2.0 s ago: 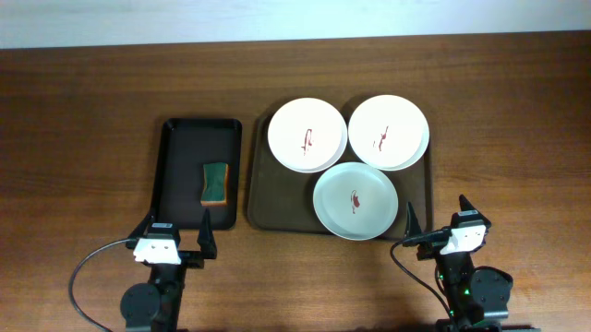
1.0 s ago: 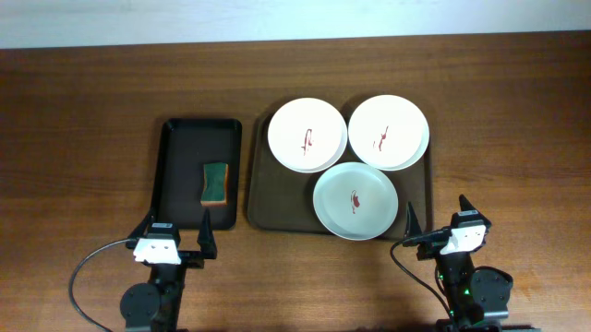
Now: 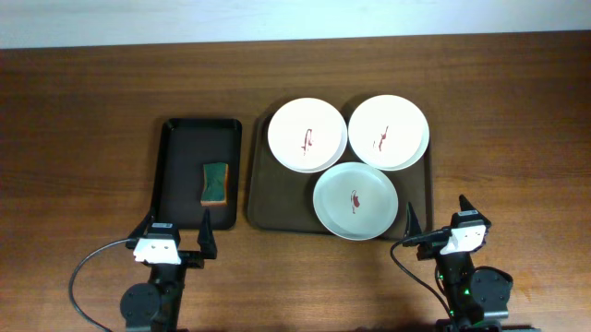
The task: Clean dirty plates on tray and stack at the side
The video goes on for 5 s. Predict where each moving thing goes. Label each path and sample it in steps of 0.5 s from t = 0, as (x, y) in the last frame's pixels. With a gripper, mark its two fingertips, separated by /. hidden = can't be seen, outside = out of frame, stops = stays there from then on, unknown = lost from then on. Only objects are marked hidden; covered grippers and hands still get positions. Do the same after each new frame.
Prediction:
robot's left gripper: (158, 209)/(207, 211) (158, 209)/(207, 211) (152, 214)/(202, 214) (151, 196)/(201, 194) (161, 163)/(206, 161) (203, 174)/(233, 175) (220, 186)/(220, 186) (216, 165)/(216, 165) (219, 183)/(219, 183) (214, 172)/(214, 172) (214, 172)/(214, 172)
robot's right gripper: (411, 204)/(459, 197) (411, 205)/(459, 199) (415, 205)/(464, 201) (409, 188)/(455, 187) (395, 192)/(438, 192) (395, 192)/(437, 192) (395, 192)/(437, 192) (395, 190)/(437, 190) (395, 190)/(437, 190) (388, 199)/(425, 201) (390, 206)/(412, 208)

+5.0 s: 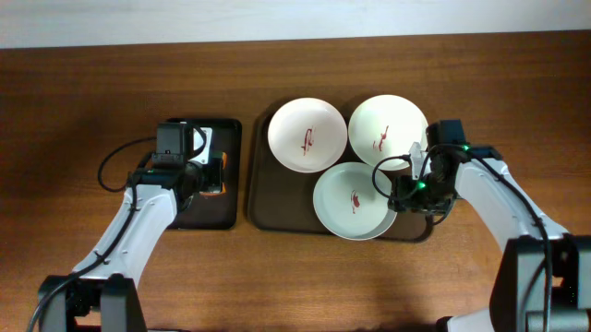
green and orange sponge: (213, 173) (213, 173) (214, 165) (206, 128) (202, 112) (202, 118) (205, 140) (219, 177) (235, 171) (253, 157) (278, 162)
robot's left gripper: (214, 172)/(214, 172) (214, 172)/(214, 172) (213, 161)/(213, 161) (199, 118)/(199, 118) (197, 113)/(197, 113) (197, 113)/(197, 113) (201, 149)/(201, 149) (221, 179)/(221, 179) (241, 170)/(241, 170) (238, 152)/(238, 152) (318, 166)/(318, 166)
robot's right gripper: (390, 206)/(412, 208) (393, 211)/(398, 212) (394, 211)/(394, 211) (394, 211)/(394, 211) (394, 211)/(394, 211) (394, 210)/(394, 210) (394, 210)/(394, 210) (394, 210)/(394, 210) (394, 210)/(394, 210) (394, 209)/(394, 209) (386, 208)/(386, 208)

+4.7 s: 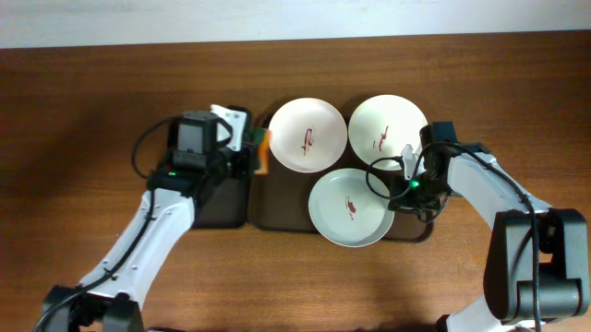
green and orange sponge: (260, 151) (290, 169) (321, 187) (325, 190) (277, 175) (232, 172) (225, 177) (226, 172) stops
robot's left gripper: (261, 150)/(261, 150) (346, 180)/(346, 180) (355, 206)/(355, 206) (335, 186)/(335, 186) (268, 166)/(268, 166) (229, 171)/(229, 171) (211, 169)/(239, 171) (226, 164)/(227, 164) (217, 181)/(228, 182) (210, 175)/(231, 177) (212, 174)/(239, 175)
robot's right gripper: (390, 208)/(390, 208) (383, 208)/(383, 208) (383, 208)/(383, 208) (378, 207)/(388, 208) (378, 207)/(387, 209) (379, 207)/(386, 208) (379, 207)/(386, 208) (379, 208)/(386, 209) (379, 208)/(386, 209) (382, 207)/(383, 207) (393, 191)/(393, 191)

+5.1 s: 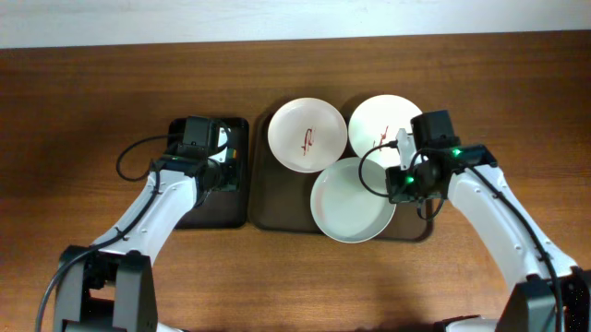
pale blue plate: (353, 200) (357, 196) (361, 179) (370, 163) (407, 152) (479, 149) (483, 160) (487, 172) stops
robot's left gripper: (212, 174)/(239, 175) (212, 174)/(240, 176) (212, 174)/(240, 176) (212, 174)/(240, 176) (212, 174)/(240, 176) (212, 174)/(240, 176) (212, 174)/(240, 176) (211, 175)/(235, 175) (180, 186)/(207, 181) stops
robot's right gripper: (394, 190)/(394, 190) (392, 177)/(393, 177) (396, 160)/(396, 160) (399, 148)/(399, 147) (442, 145)/(443, 145) (538, 170)/(539, 170) (505, 164)/(514, 172) (371, 161)/(373, 161) (291, 188)/(291, 188) (262, 209)/(262, 208) (253, 221)/(253, 220)

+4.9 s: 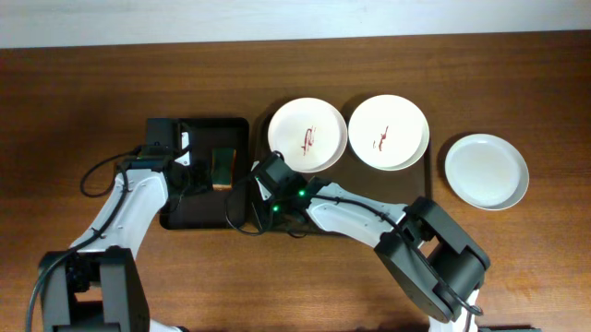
green and orange sponge: (224, 169) (220, 170) (218, 171) (217, 171) (216, 170) (217, 170) (218, 170) (217, 163) (214, 148) (206, 120) (196, 104)
pinkish white plate: (307, 135) (300, 143) (295, 148) (295, 148) (296, 153) (297, 168) (299, 182) (299, 188) stops
cream white plate: (389, 132) (381, 139) stops
large dark brown tray: (341, 175) (334, 183) (331, 188) stops
robot's left gripper: (179, 186)/(208, 181) (179, 187)/(208, 181) (180, 186)/(207, 181) (181, 173)/(211, 167) (194, 165)/(225, 163) (195, 169)/(226, 167) (207, 170)/(235, 169) (222, 169)/(222, 169) (212, 143)/(212, 143) (202, 114)/(202, 114) (192, 100)/(192, 100)
robot's right gripper: (256, 217)/(257, 216) (244, 236)/(245, 235) (285, 193)/(299, 190) (332, 170)/(349, 171) (327, 168)/(338, 169) (335, 183)/(335, 183) (338, 192)/(338, 192) stops

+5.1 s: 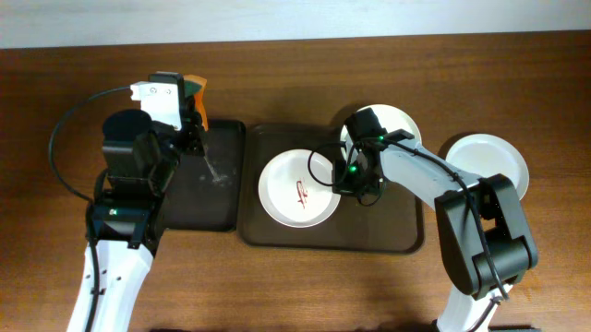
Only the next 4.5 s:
green and orange sponge: (195, 101) (191, 97) (191, 96) (206, 128) (220, 172) (249, 177) (278, 182) (307, 187) (309, 190) (314, 198)
robot's left gripper: (191, 98)/(191, 98) (187, 93)/(187, 93) (187, 93)/(187, 93) (205, 133)/(205, 133) (223, 166)/(223, 166) (262, 151)/(262, 151) (299, 170)/(299, 170) (310, 184)/(310, 184) (313, 186)/(313, 186) (317, 195)/(317, 195)

